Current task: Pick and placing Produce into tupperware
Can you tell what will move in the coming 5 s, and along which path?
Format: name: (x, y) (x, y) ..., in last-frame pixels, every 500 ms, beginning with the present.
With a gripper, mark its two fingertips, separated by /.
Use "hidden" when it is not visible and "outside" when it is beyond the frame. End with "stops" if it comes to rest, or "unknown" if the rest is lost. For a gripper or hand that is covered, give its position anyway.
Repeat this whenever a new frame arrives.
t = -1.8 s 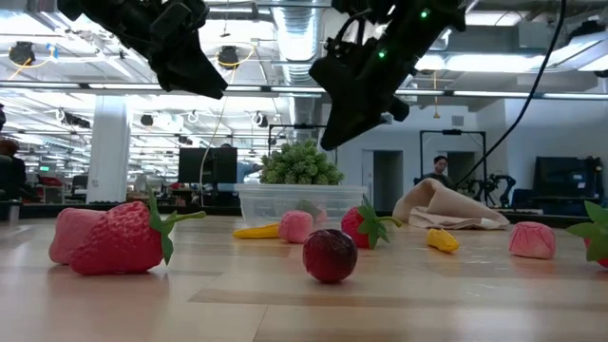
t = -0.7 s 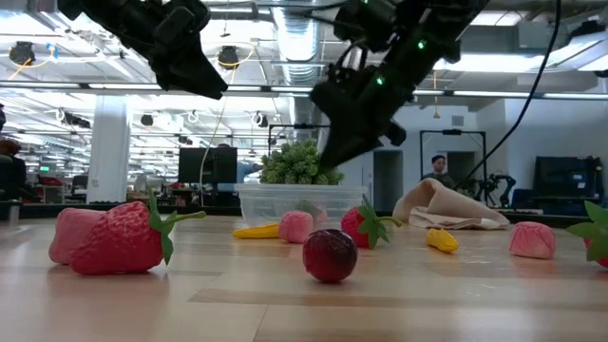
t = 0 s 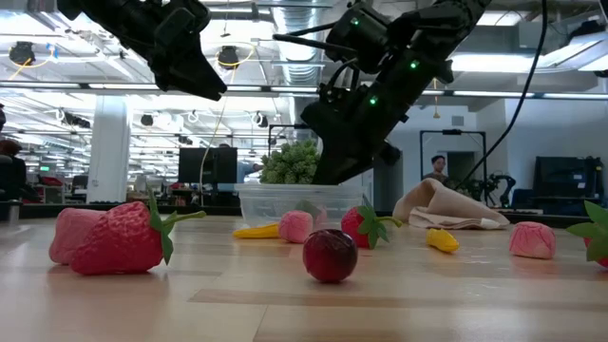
dark blueberry: (315, 215) (317, 216) (323, 216) (329, 216) stops
robot's left gripper: (219, 98)/(224, 91) (219, 99)/(224, 91) (163, 123)/(151, 103) (87, 97)/(58, 54) (52, 95)/(9, 55) outside outside outside outside outside outside
robot's right gripper: (317, 184)/(324, 185) (305, 154)/(320, 159) (369, 51)/(374, 67) (497, 32)/(492, 56) (597, 18)/(582, 42) outside outside outside outside outside outside

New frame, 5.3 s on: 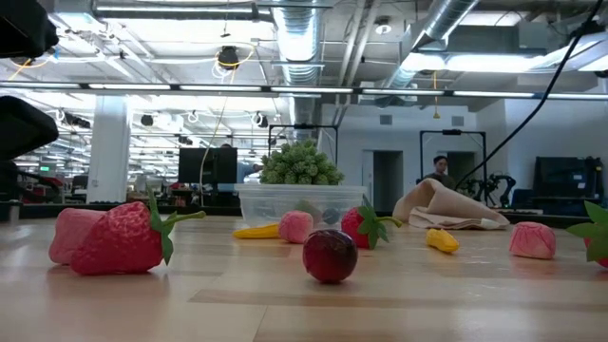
orange fruit: hidden hidden (1, 200) (1, 200) (4, 191) (124, 92) (193, 82) (235, 98) (261, 128) (277, 157) (275, 168)
robot's left gripper: outside outside outside outside (15, 204)/outside (142, 110)/(127, 88) (205, 92)/(208, 79) (232, 105)/(239, 99) (263, 144)/(272, 140) (273, 172)/(283, 170) (272, 176)/(282, 174)

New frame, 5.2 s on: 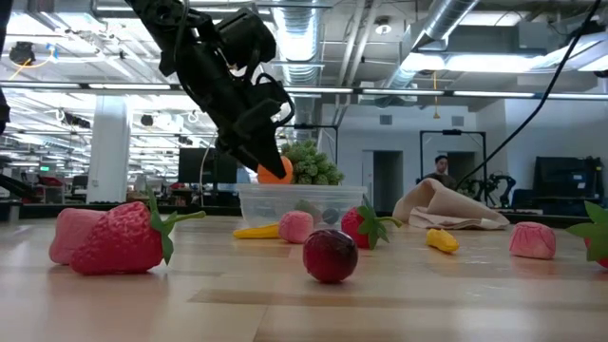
orange fruit: (275, 172) (270, 200) (269, 206) stops
red strawberry: (602, 237) (602, 237) (602, 237) (602, 237) (601, 237) (600, 237) (598, 237) (596, 237) (594, 237) (593, 237) (587, 223)
robot's left gripper: (270, 177)/(281, 176) (271, 176)/(282, 175) (281, 146)/(289, 132) (259, 104)/(264, 89) (247, 105)/(251, 90) (244, 108)/(248, 93) stops
robot's right gripper: outside outside outside outside outside outside/(598, 250) outside/(588, 246) outside/(581, 245) outside/(594, 253) outside/(606, 255) outside/(597, 244)

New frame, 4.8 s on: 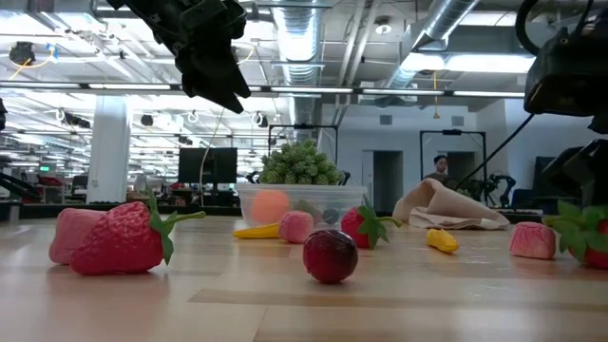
red strawberry: (593, 237) (579, 202) (527, 149) (447, 106) (384, 88) (333, 87) (329, 119) (336, 142) (342, 157) (340, 160) (330, 174)
robot's left gripper: (241, 110)/(246, 96) (241, 110)/(246, 96) (241, 109)/(244, 94) (236, 104)/(233, 91) (199, 80)/(196, 66) (154, 77)/(150, 55) (147, 76)/(141, 55) stops
robot's right gripper: outside/(602, 254) outside/(580, 222) (532, 137)/(515, 167) (440, 93)/(435, 124) (363, 71)/(364, 97) (325, 80)/(329, 99) (320, 116)/(327, 129) (331, 149)/(340, 159) (334, 155)/(343, 165) (335, 156)/(344, 165) (314, 167)/(325, 177)

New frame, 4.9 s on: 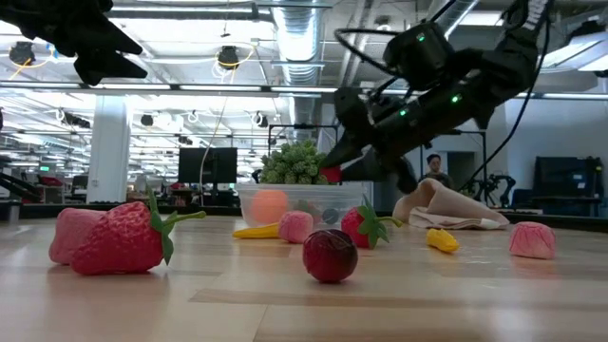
red strawberry: (330, 172) (333, 181) (337, 209) (337, 215) stops
robot's left gripper: (147, 76)/(142, 55) (147, 77)/(142, 57) (147, 77)/(142, 57) (154, 65)/(147, 39) (186, 106)/(183, 86) (230, 144)/(227, 125) (238, 170)/(236, 155) (250, 197)/(248, 189) (256, 213)/(256, 208) (258, 213)/(259, 212) (259, 216)/(258, 218)
robot's right gripper: (321, 167)/(331, 177) (322, 179)/(334, 188) (315, 154)/(327, 166) (366, 60)/(370, 76) (459, 57)/(457, 74) (527, 76)/(521, 89) (568, 78)/(563, 90) (572, 77)/(567, 89) (571, 78)/(566, 90) (571, 78)/(566, 90) (566, 76)/(561, 88)

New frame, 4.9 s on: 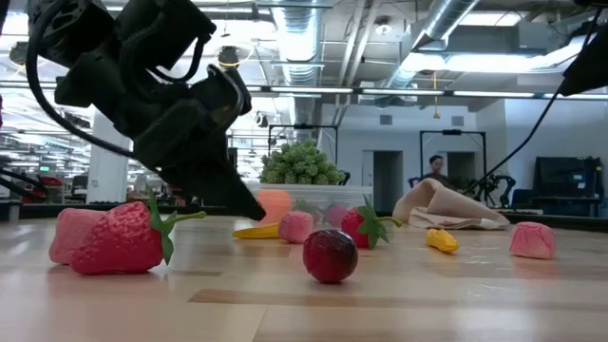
yellow baby corn: (264, 231) (264, 231) (264, 231) (266, 230) (268, 230) (270, 219) (273, 192) (276, 166) (276, 160) (270, 167) (273, 200)
pink round fruit: (295, 227) (295, 227) (295, 227) (306, 227) (313, 227) stops
robot's left gripper: (259, 215)/(259, 216) (262, 214)/(260, 217) (268, 210)/(263, 213) (275, 232)/(272, 237) (277, 236)/(278, 240) (277, 238)/(278, 239) (286, 198)/(286, 198) (289, 151)/(291, 150) (283, 164)/(285, 164) (274, 171)/(276, 171) (275, 171)/(278, 171)
robot's right gripper: (568, 77)/(563, 89) (563, 80)/(558, 91) (555, 83)/(552, 93) (555, 82)/(552, 93) (559, 82)/(555, 93) (557, 84)/(554, 94) (557, 85)/(554, 95) (556, 88)/(553, 97) (555, 87)/(552, 96) stops

